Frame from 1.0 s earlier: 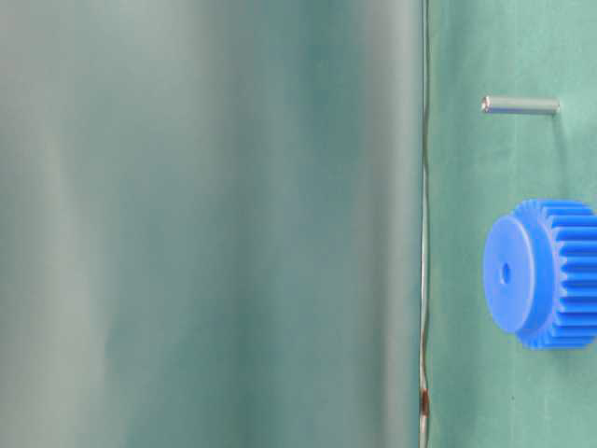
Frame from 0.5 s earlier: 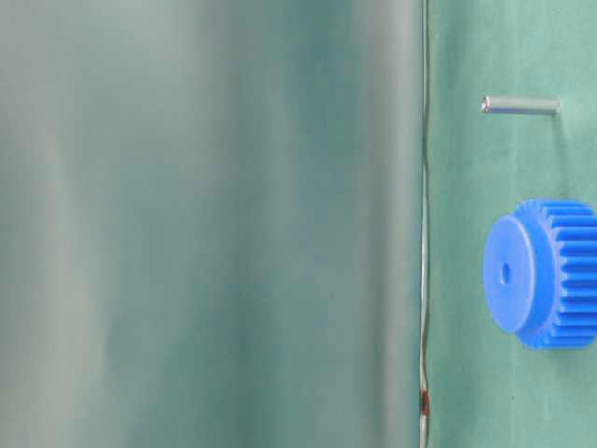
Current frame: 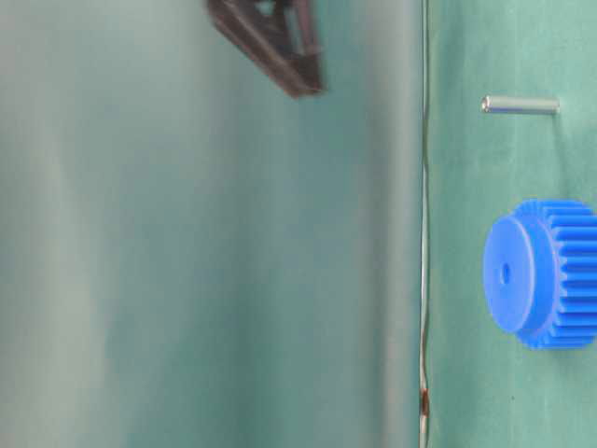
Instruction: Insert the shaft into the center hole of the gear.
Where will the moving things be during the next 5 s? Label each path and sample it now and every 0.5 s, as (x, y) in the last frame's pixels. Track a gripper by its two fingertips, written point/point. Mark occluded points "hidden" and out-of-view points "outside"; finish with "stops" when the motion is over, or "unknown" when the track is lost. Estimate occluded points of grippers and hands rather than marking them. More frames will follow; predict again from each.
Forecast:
silver metal shaft: (521, 105) (521, 105) (521, 105) (521, 105) (518, 105) (489, 111) (442, 145) (440, 209) (438, 272) (470, 271) (470, 273)
black robot gripper: (318, 91)/(298, 95) (451, 112)/(418, 111) (493, 112)/(457, 110) (501, 113)/(480, 114) (499, 114)/(489, 116) (469, 120)/(460, 122) (421, 154)/(413, 156) (418, 218)/(409, 218) (414, 282)/(406, 281) (446, 283)/(437, 282) (447, 288)/(438, 287)

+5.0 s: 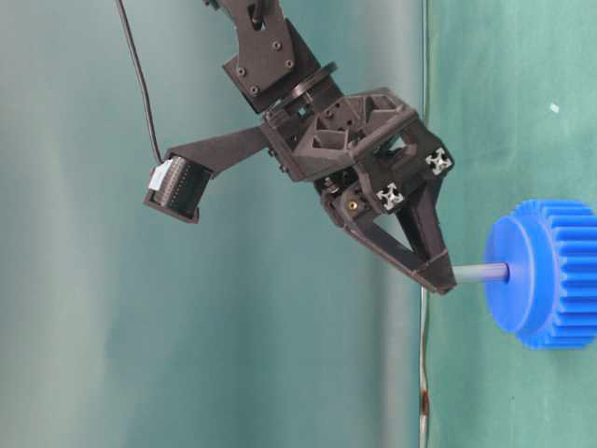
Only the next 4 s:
silver metal shaft: (470, 273) (437, 276) (472, 279) (460, 279) (459, 280) (463, 279) (461, 275) (447, 259) (442, 252)
black robot gripper: (448, 288)/(438, 287) (413, 290)/(405, 288) (450, 296)/(440, 294) (438, 295)/(429, 293) (437, 295)/(429, 294) (441, 294)/(433, 292) (440, 287)/(431, 285) (425, 269)/(416, 268) (419, 262)/(410, 261)

